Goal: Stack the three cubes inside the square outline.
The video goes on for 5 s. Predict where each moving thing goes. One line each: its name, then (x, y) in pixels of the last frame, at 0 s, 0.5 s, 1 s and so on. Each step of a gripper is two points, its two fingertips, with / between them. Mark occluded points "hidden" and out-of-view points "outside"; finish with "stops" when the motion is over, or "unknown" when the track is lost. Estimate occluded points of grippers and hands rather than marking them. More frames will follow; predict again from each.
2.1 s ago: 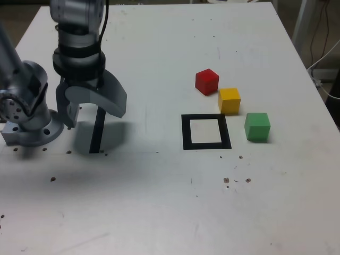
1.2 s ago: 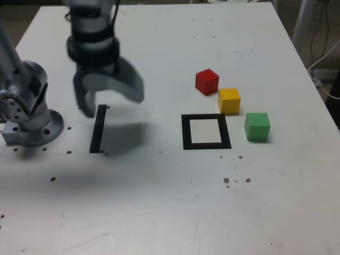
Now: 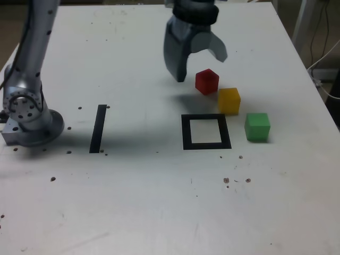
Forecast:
red cube: (207, 82) (207, 82) (207, 82) (205, 82) (201, 82) (194, 85) (198, 101) (201, 113) (201, 121) (204, 124) (206, 125)
gripper: (213, 74)/(178, 76) (221, 79)/(190, 80) (212, 90)/(194, 89) (202, 89)/(194, 88) (201, 88)/(192, 87) (195, 87)/(185, 86) (200, 108)/(188, 106) (202, 121)/(190, 118) (202, 127)/(191, 124) (206, 130)/(194, 128) (233, 136)/(191, 127)

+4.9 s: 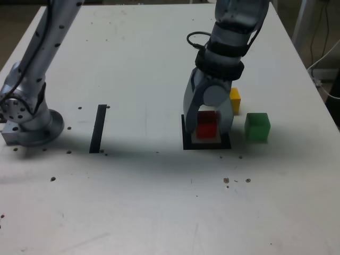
yellow cube: (229, 101) (229, 101) (229, 101) (229, 101) (226, 101) (223, 101) (219, 100) (217, 86) (210, 96) (206, 104) (207, 108)
gripper: (234, 136)/(192, 126) (232, 131)/(189, 122) (237, 103)/(193, 99) (245, 99)/(206, 94) (236, 109)/(209, 105) (220, 106)/(208, 104) (219, 106)/(208, 104) (217, 92)/(206, 90) (211, 102)/(199, 99) (205, 110)/(193, 107) (207, 116)/(195, 113)

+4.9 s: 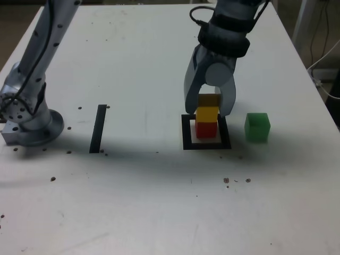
green cube: (258, 127) (258, 127) (258, 127) (258, 127) (258, 127) (258, 127) (258, 127) (258, 127) (258, 127) (259, 123) (258, 102)
gripper: (207, 114)/(195, 112) (235, 122)/(193, 111) (236, 122)/(193, 111) (242, 88)/(197, 80) (293, 84)/(242, 80) (297, 115)/(248, 107) (291, 132)/(245, 122) (282, 143)/(243, 133) (256, 145)/(243, 142) (254, 142)/(246, 140) (255, 117)/(247, 115)

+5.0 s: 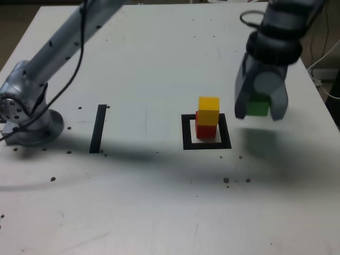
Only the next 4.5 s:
green cube: (258, 102) (237, 69) (215, 79) (213, 89) (209, 96) stops
gripper: (255, 117)/(247, 115) (236, 84)/(227, 83) (213, 94)/(204, 93) (210, 107)/(201, 104) (222, 116)/(197, 109) (239, 119)/(191, 106) (215, 77)/(163, 69) (160, 84)/(110, 79) (129, 116)/(82, 108) unknown

